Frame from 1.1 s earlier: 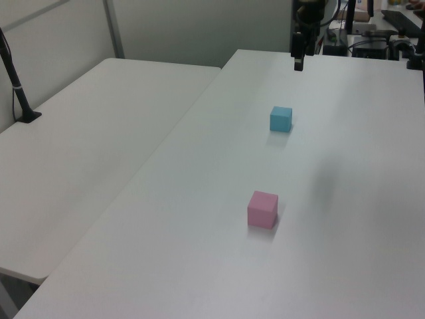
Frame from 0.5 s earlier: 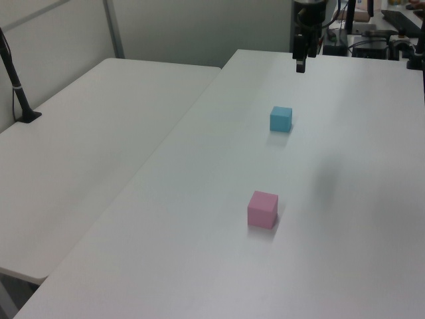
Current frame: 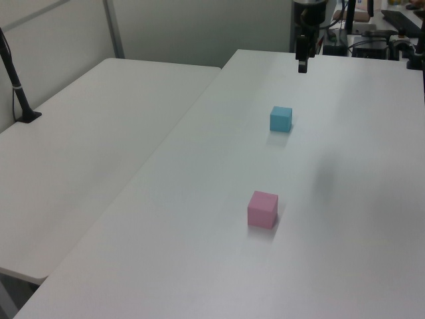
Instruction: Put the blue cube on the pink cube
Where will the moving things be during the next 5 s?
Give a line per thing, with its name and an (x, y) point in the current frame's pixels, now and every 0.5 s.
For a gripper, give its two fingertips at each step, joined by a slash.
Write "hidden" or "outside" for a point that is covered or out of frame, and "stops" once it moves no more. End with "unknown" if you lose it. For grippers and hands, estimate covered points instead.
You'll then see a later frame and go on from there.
blue cube: (281, 119) (281, 119) (281, 119) (280, 120) (274, 123) (261, 132) (262, 169) (267, 191) stops
gripper: (310, 58)/(303, 73) (297, 79)/(290, 93) (290, 101)/(283, 114) (288, 111)/(280, 124) (278, 117)/(274, 126) (265, 126)/(260, 136) (267, 163)/(261, 176) (272, 185)/(267, 200) (270, 173)/(259, 196) (286, 101)/(277, 119) (303, 69)/(294, 85)

